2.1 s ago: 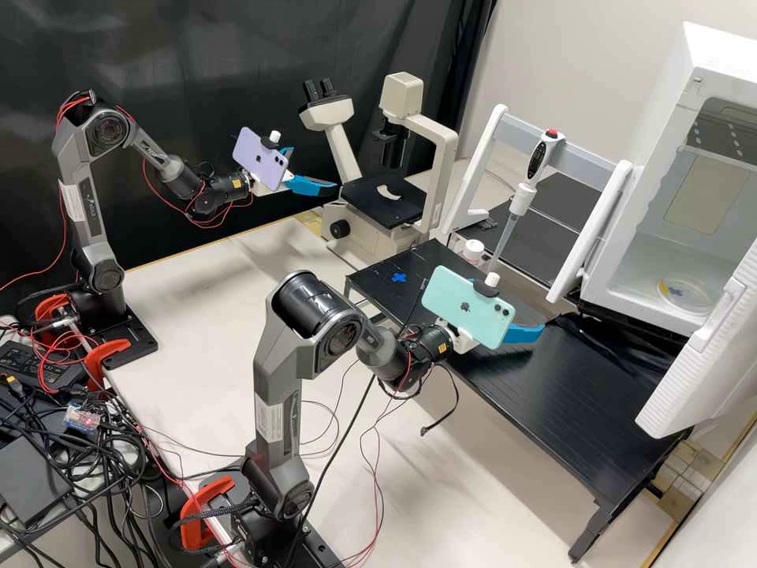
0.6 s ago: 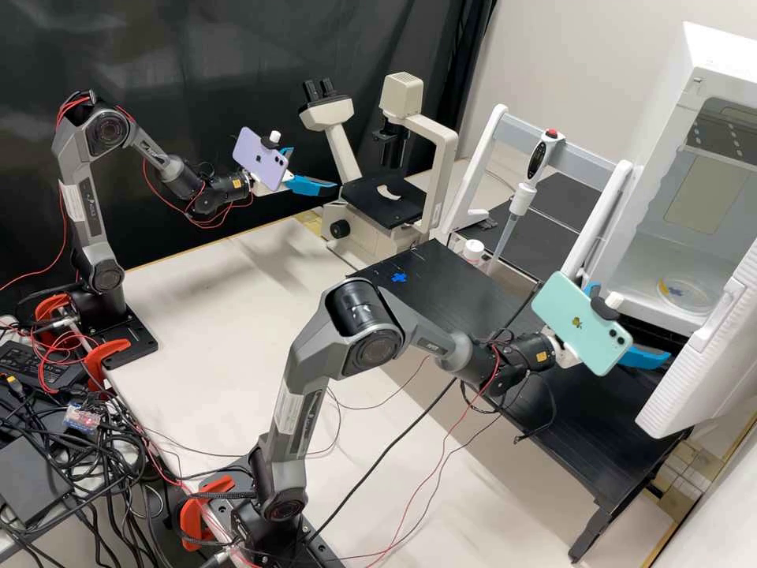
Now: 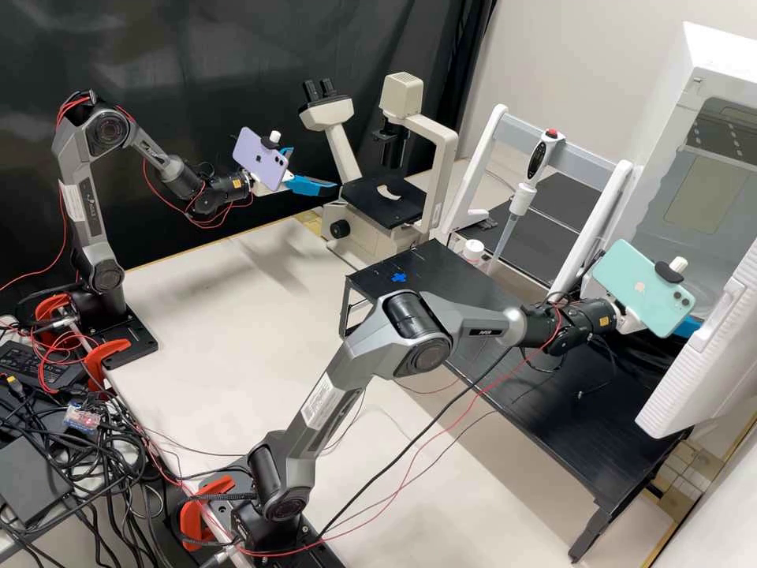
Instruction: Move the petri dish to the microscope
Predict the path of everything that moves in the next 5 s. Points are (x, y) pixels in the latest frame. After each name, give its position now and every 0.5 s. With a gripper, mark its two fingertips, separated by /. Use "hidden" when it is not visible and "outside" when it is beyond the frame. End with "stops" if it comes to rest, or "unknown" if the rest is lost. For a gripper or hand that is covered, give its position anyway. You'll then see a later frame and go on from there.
clear petri dish: (685, 293) (685, 293) (685, 293) (685, 293) (685, 293) (685, 293) (685, 296) hidden hidden (643, 300) (565, 286)
robot's right gripper: (719, 328)/(659, 268) (724, 308)/(661, 257) (711, 322)/(651, 272) (700, 314)/(662, 281) (706, 319)/(668, 285) (705, 322)/(665, 288) (703, 326)/(662, 293) (711, 330)/(669, 295) (699, 320)/(655, 285) (679, 315)/(633, 280) (597, 307)/(551, 273)

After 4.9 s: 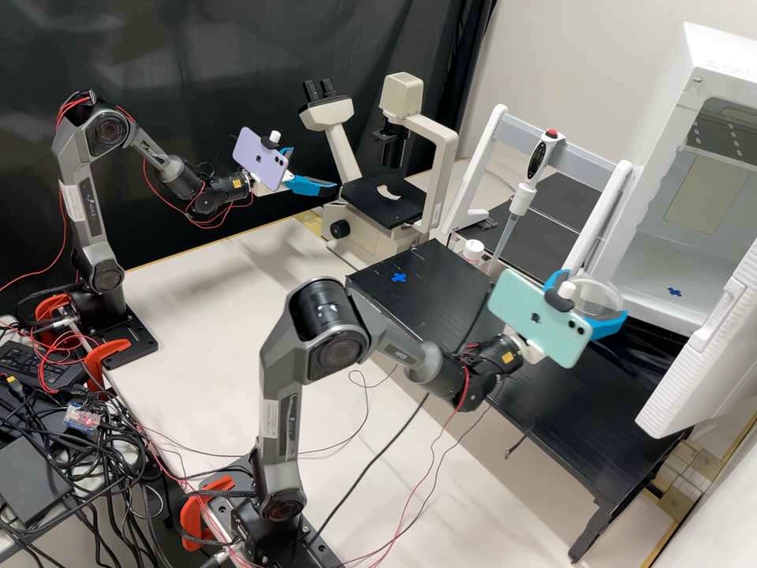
clear petri dish: (593, 301) (453, 230) (393, 205) hidden hidden hidden hidden hidden hidden hidden hidden
robot's right gripper: (619, 316)/(574, 281) (490, 244)/(441, 224) (424, 211)/(378, 202) (403, 193)/(359, 189) (417, 200)/(377, 193) (415, 198)/(376, 189) (410, 195)/(371, 188) (417, 200)/(357, 192) (415, 203)/(355, 197) (419, 210)/(355, 201) (425, 211)/(355, 203)

